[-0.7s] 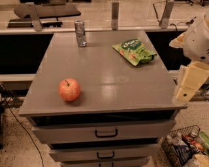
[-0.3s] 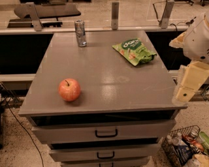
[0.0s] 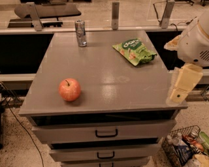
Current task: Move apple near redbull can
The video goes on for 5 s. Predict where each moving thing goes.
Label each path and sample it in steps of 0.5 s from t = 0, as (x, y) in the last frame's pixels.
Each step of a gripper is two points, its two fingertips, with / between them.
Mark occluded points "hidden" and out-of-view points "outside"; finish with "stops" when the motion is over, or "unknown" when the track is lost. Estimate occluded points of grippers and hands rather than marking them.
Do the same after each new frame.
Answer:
red apple: (70, 90) (70, 90) (70, 90) (70, 90) (70, 90) (67, 91) (64, 93) (69, 86) (77, 78) (84, 70) (91, 60)
robot gripper: (170, 103)/(165, 47) (140, 107)/(140, 56) (116, 108)/(119, 61) (94, 109)/(101, 63) (73, 110)/(83, 66) (63, 107)/(73, 74) (54, 104)/(62, 82) (58, 96)/(66, 78) (67, 87)/(74, 69) (73, 80)/(81, 62) (81, 69)/(88, 52)

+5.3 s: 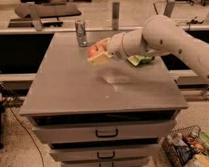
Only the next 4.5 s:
red apple: (97, 52) (98, 45) (99, 39) (97, 39) (94, 39) (91, 39) (89, 40) stops
robot gripper: (88, 60)/(95, 44) (89, 52)/(96, 38) (90, 44)/(97, 32) (89, 44)/(95, 32) (86, 43)/(93, 32) (83, 45)/(92, 31) (78, 50)/(96, 28) (85, 48)/(104, 23) (97, 46)/(119, 13) (105, 52)/(128, 18)

